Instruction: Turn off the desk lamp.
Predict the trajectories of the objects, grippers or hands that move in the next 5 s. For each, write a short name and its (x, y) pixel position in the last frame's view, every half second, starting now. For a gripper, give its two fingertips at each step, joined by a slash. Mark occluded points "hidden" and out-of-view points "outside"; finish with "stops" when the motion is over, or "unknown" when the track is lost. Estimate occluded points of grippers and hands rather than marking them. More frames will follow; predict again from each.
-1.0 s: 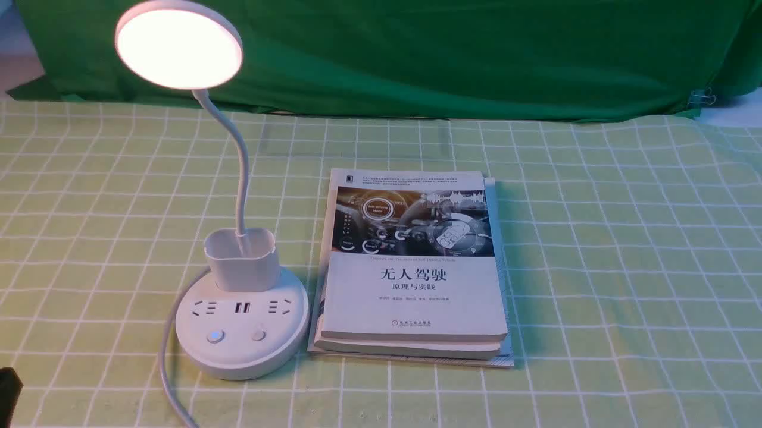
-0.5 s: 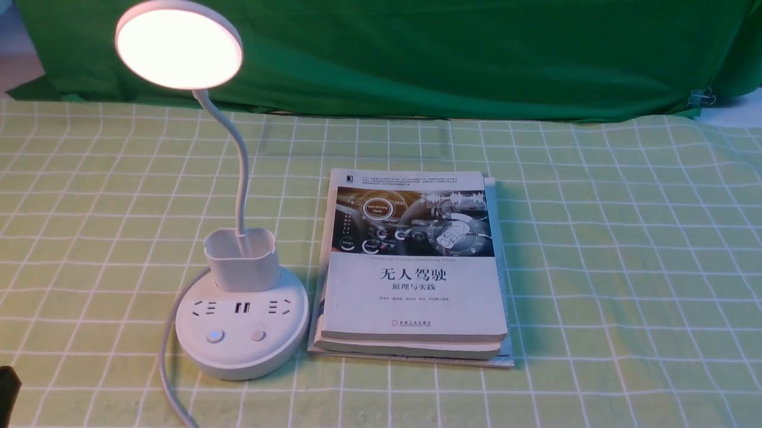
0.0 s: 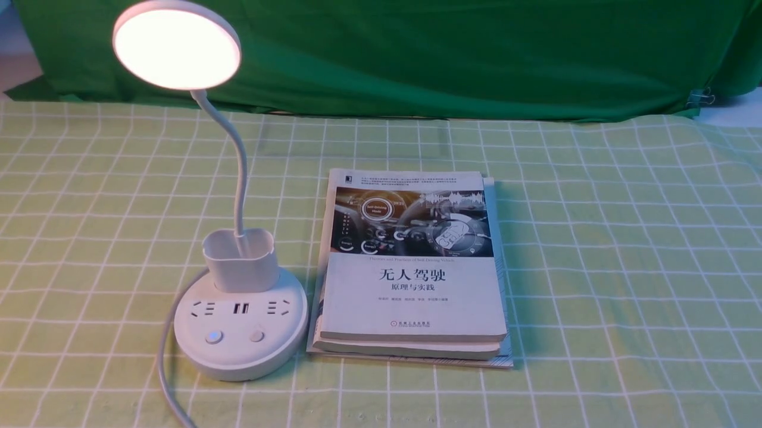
robot's left gripper: outside (60, 324)/(60, 324) (229, 347)/(229, 347) (267, 322)/(267, 322) (263, 336)/(264, 336) (263, 336)/(263, 336) (264, 330)/(264, 330) (262, 331)/(262, 331) (263, 335)/(263, 335) (262, 334)/(262, 334) (263, 340)/(263, 340)

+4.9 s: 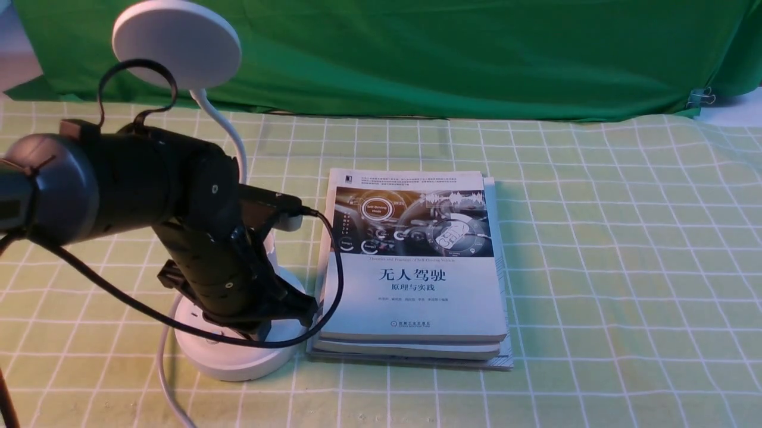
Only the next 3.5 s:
robot's left gripper: (264, 341)/(264, 341) (229, 311)/(229, 311) (151, 304)/(151, 304) (140, 316)/(140, 316) outside outside stops

